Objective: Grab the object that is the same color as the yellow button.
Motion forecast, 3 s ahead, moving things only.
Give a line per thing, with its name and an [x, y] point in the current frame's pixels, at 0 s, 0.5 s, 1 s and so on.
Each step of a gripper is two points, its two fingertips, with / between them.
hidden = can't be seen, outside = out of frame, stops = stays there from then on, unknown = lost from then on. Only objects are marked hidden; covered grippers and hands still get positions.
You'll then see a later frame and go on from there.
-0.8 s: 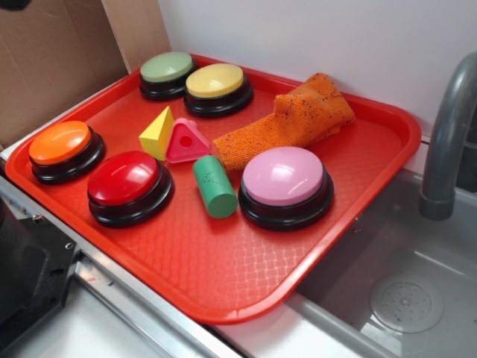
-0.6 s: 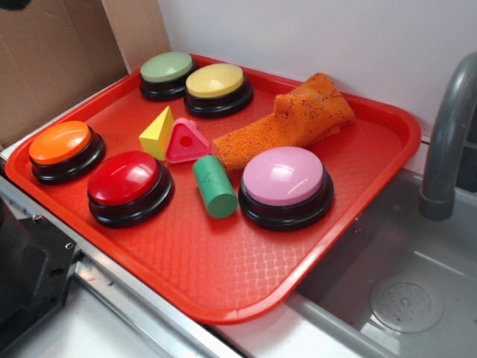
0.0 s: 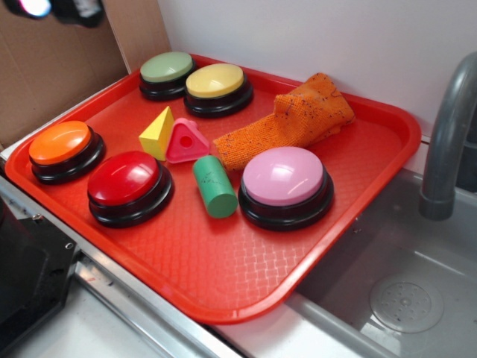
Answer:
yellow triangular block: [157, 135] [157, 135] [157, 135] [157, 135] [157, 135] [152, 137] [143, 133]
robot's right gripper: [46, 18]/[90, 24] [119, 68]/[170, 65] [134, 106]/[183, 101] [128, 122]/[176, 118] [133, 123]/[175, 122] [152, 136]/[174, 136] [155, 132]/[173, 133]

